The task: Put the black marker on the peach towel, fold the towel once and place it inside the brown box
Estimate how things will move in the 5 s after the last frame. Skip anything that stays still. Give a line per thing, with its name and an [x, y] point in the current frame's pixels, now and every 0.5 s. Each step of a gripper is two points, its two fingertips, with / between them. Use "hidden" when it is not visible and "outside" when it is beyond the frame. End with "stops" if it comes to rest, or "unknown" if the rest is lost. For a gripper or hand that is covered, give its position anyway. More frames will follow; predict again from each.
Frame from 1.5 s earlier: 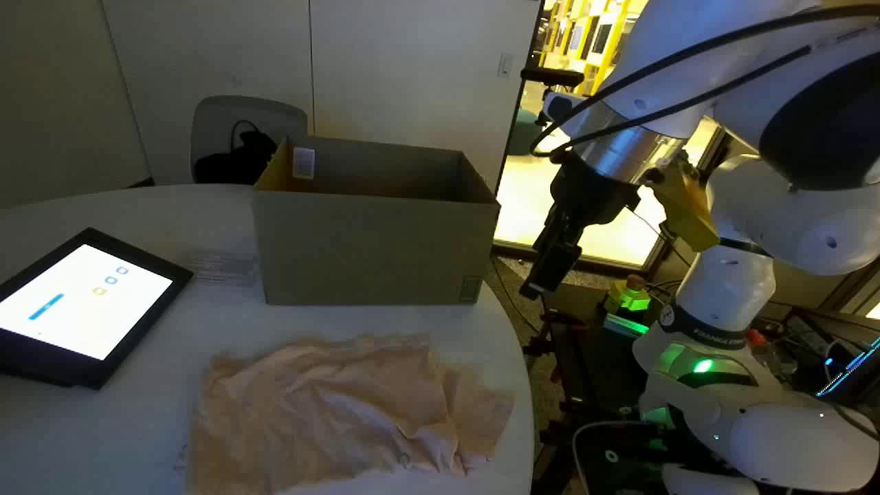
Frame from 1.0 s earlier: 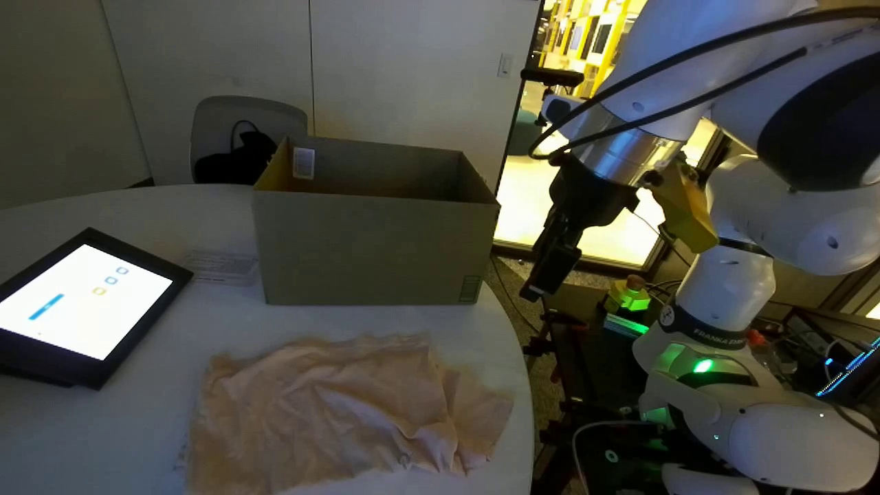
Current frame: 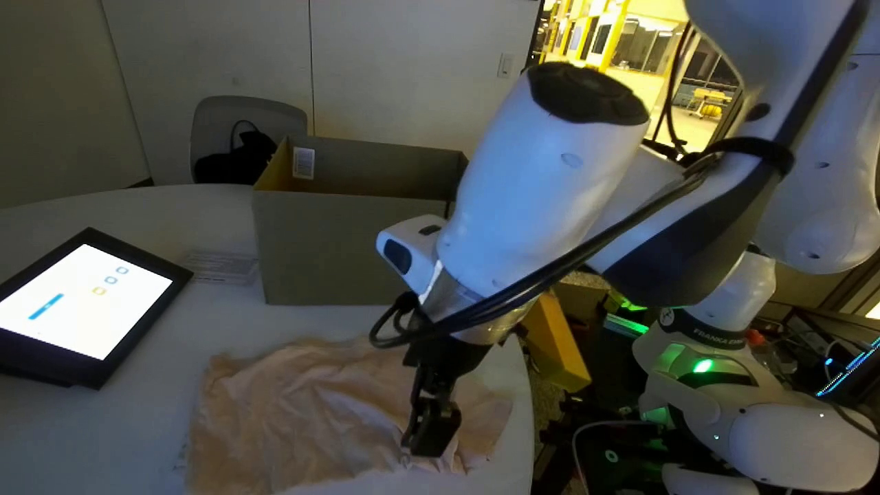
gripper: [408, 366]/[409, 440] outside outside outside outside outside outside outside outside outside [350, 465]/[350, 477]

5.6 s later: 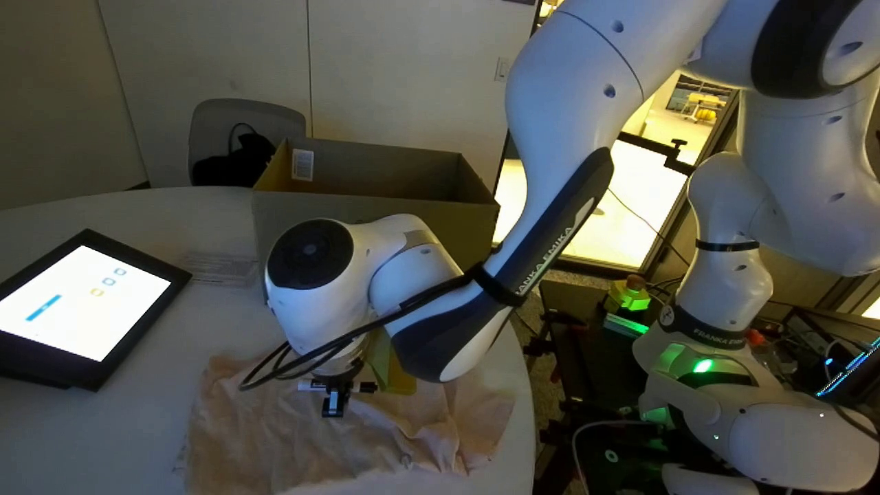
black and white marker: [338, 386] [342, 381] [349, 395] [335, 400] [318, 411] [311, 407] [317, 399] [331, 397] [345, 394] stops
gripper: [344, 382]/[343, 391] [348, 377]/[347, 385] [357, 390]/[355, 398] [345, 398]/[339, 406] [325, 417]/[316, 422] [314, 418]/[305, 419] [319, 398]/[309, 398] [338, 410]/[328, 411] [351, 403]/[342, 404] [364, 398]/[337, 400] [379, 403]/[323, 416]

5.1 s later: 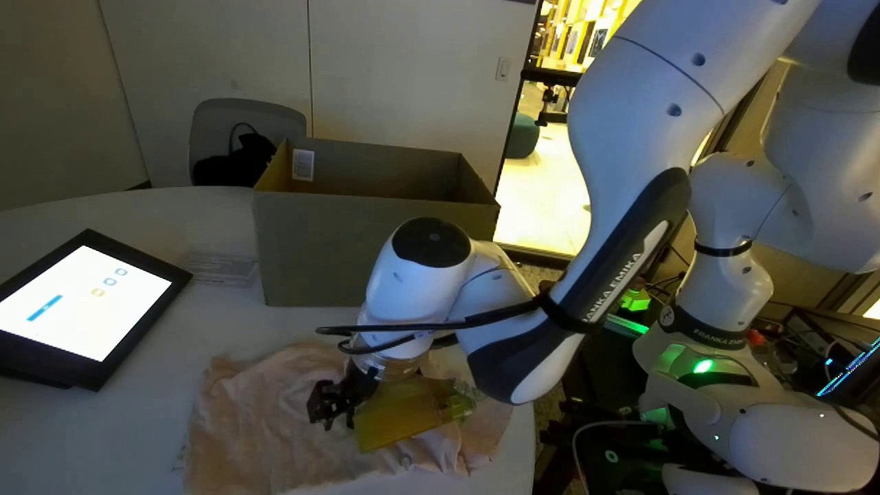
peach towel: [341, 415] [341, 415] [341, 415] [341, 415] [341, 415] [340, 413] [336, 411] [326, 410] [314, 413] [299, 418] [290, 428]
gripper: [383, 406]/[327, 423] [448, 432]/[406, 471] [481, 449]/[443, 494] [483, 428]/[442, 464] [486, 416]/[445, 447] [480, 414]/[446, 437] [464, 405]/[456, 411] [443, 388]/[436, 392] [408, 376]/[401, 380] [360, 373]/[352, 377] [277, 466]/[268, 475]

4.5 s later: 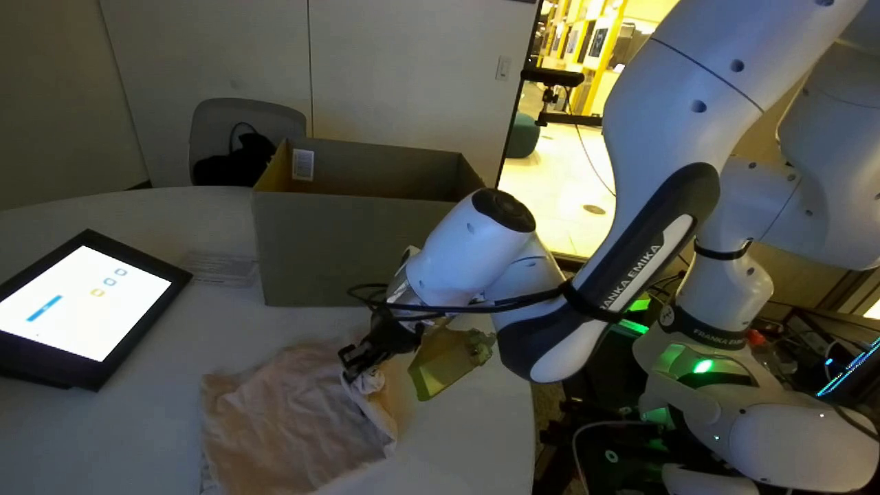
peach towel: [298, 418] [289, 428] [280, 439] [277, 441] stops
gripper: [355, 374]/[347, 379] [273, 476]/[263, 486] outside outside [289, 463]/outside [329, 400]/[307, 459] [323, 382]/[298, 435] [308, 398]/[281, 449] [308, 405]/[282, 454] [305, 422]/[288, 458] [299, 440]/[295, 448]

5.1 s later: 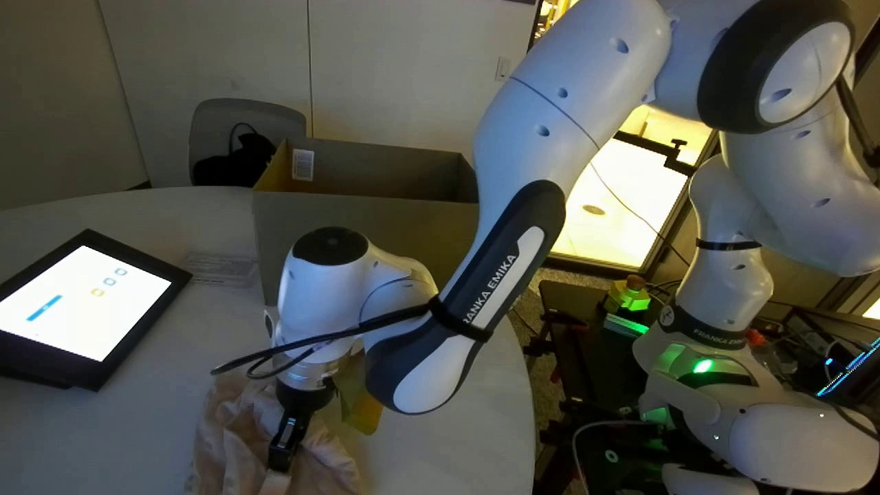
peach towel: [274, 441] [285, 410] [296, 304] [315, 222] [335, 140] [351, 132] [366, 172] [380, 213] hidden hidden hidden
gripper: [298, 438]/[294, 446] [298, 375]/[291, 383] [307, 277]/[300, 282] [306, 174]/[298, 176] [331, 84]/[322, 81] [380, 111]/[371, 110] [407, 193]/[400, 193] [401, 225]/[394, 225] [405, 241]/[394, 240] [402, 223]/[369, 220] [402, 181]/[363, 183]

